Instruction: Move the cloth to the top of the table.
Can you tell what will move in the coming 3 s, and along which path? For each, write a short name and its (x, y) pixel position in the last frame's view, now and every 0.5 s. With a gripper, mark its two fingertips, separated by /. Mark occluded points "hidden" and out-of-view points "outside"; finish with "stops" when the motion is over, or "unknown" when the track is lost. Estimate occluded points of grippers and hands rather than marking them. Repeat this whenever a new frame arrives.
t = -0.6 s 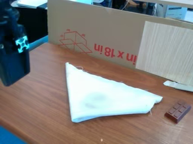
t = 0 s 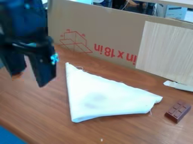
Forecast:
white folded cloth: (104, 97) (104, 97) (104, 97) (104, 97) (104, 97) (110, 90) (113, 86)
black robot gripper: (16, 78)/(42, 87) (55, 85)/(79, 93) (79, 91)/(102, 98) (81, 93)/(103, 100) (84, 96)/(104, 102) (92, 89)/(111, 93) (97, 84)/(116, 88)

